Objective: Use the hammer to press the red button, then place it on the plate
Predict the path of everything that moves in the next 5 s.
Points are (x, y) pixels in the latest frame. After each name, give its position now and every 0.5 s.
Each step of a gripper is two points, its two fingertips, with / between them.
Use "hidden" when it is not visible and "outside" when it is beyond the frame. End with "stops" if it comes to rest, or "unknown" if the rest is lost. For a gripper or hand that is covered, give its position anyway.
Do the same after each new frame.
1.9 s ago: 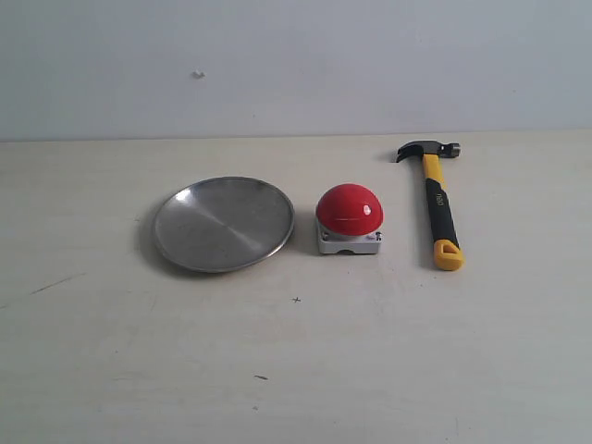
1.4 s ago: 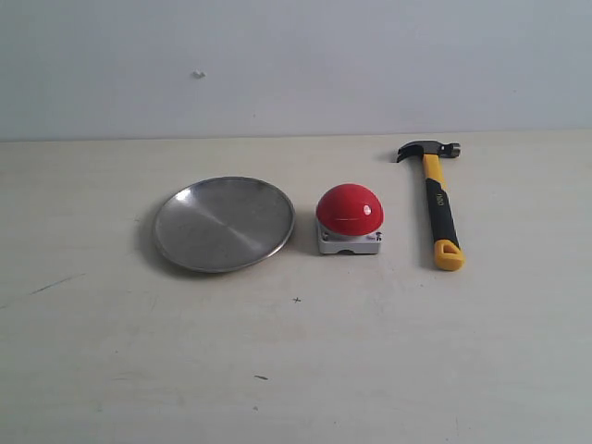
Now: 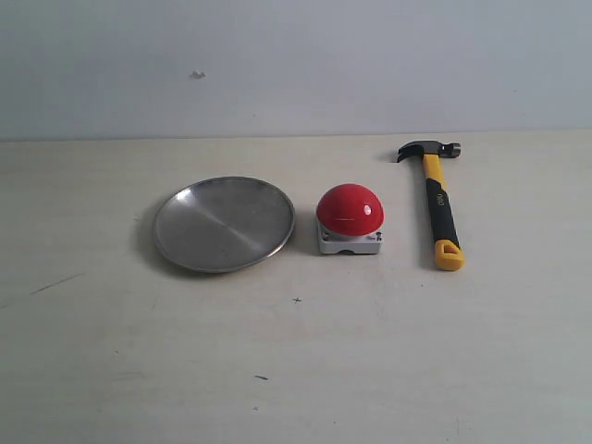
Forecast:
hammer with yellow and black handle: (438, 202) (438, 202) (438, 202) (438, 202) (438, 202) (438, 202) (450, 207) (465, 196) (474, 178) (479, 136) (491, 68)
robot's right gripper: outside (463, 98)/(463, 98) (432, 144)/(457, 145) (427, 163)/(454, 165) (420, 168)/(446, 172) (417, 175)/(442, 179) (426, 177)/(445, 180) (441, 170)/(461, 171) (442, 160)/(463, 161) (442, 110)/(464, 111) (453, 41)/(479, 41)

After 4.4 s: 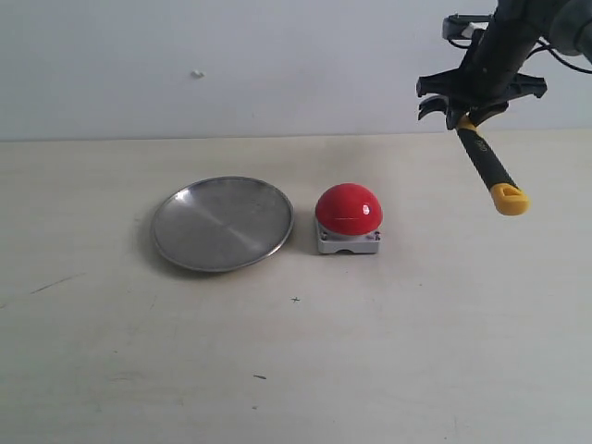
hammer with yellow and black handle: (479, 151) (477, 76) (544, 38) hidden hidden hidden (590, 104) (590, 108) (590, 113) (590, 118) (589, 121)
robot's left gripper: outside outside outside outside outside outside outside (103, 147)/(105, 146) (456, 159)/(498, 142) (555, 169)/outside (578, 169)/outside
robot's right gripper: (447, 126)/(469, 127) (440, 45)/(464, 45) (502, 8)/(533, 9) (540, 9)/(571, 13) outside outside outside outside outside (565, 8)/outside (571, 6)/outside

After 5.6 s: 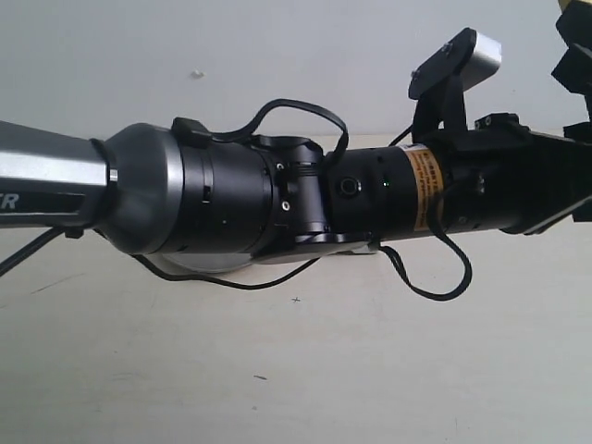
hammer with yellow and black handle: (589, 122) (585, 125) (577, 128) (571, 132) (566, 135) (561, 156) (548, 164) (462, 172) (357, 181) (294, 196) (283, 200)
robot's left gripper: outside outside outside outside outside (580, 204)/outside (551, 198)/(586, 203) (493, 174)/(523, 178) (303, 113)/(331, 122) (287, 212)/(312, 224) (280, 228)/(303, 235)
robot's right gripper: (569, 6)/outside (554, 1)/(582, 8) (543, 6)/(571, 10) (538, 6)/(568, 8) (536, 11)/(567, 11) (539, 0)/(580, 3) (533, 29)/outside outside outside outside outside

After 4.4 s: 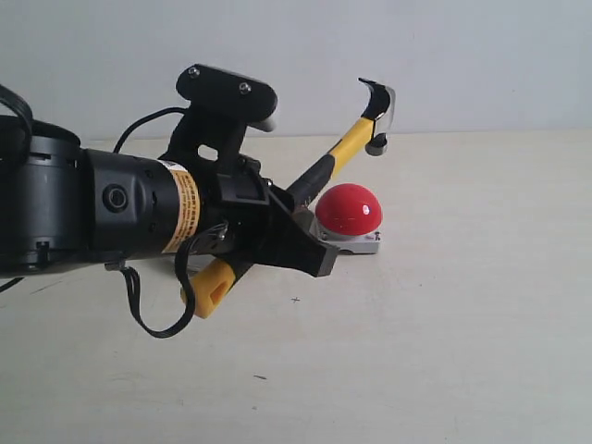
hammer with yellow and black handle: (296, 195) (285, 199) (275, 196) (264, 165) (254, 134) (221, 122) (171, 143) (185, 176) (198, 209) (205, 215) (206, 207)
robot's left gripper: (285, 207)/(311, 219) (286, 228)/(309, 237) (279, 215)/(302, 221) (291, 206)/(313, 212) (279, 201)/(302, 206) (213, 166)/(238, 169) (176, 147)/(192, 139) (205, 210)/(213, 194) (213, 232)/(218, 215) (216, 232)/(221, 215) (218, 216)/(222, 199)

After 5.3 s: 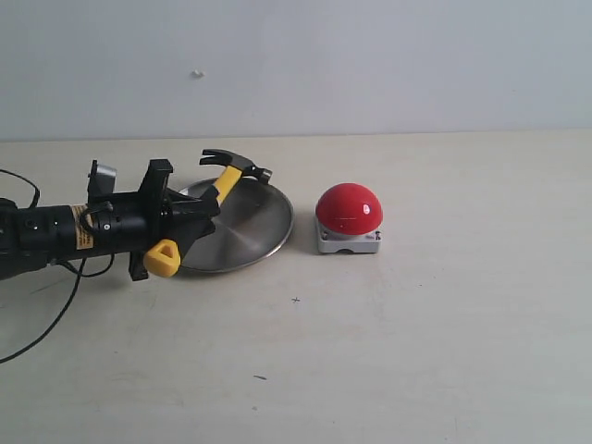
hammer with yellow and black handle: (206, 207) (209, 219) (206, 230) (198, 245) (196, 251) stops
robot's left gripper: (217, 225)/(222, 208) (221, 239)/(227, 221) (217, 249)/(227, 224) (204, 258)/(223, 227) (173, 228)/(201, 207) (159, 170)/(161, 170) outside outside outside outside outside

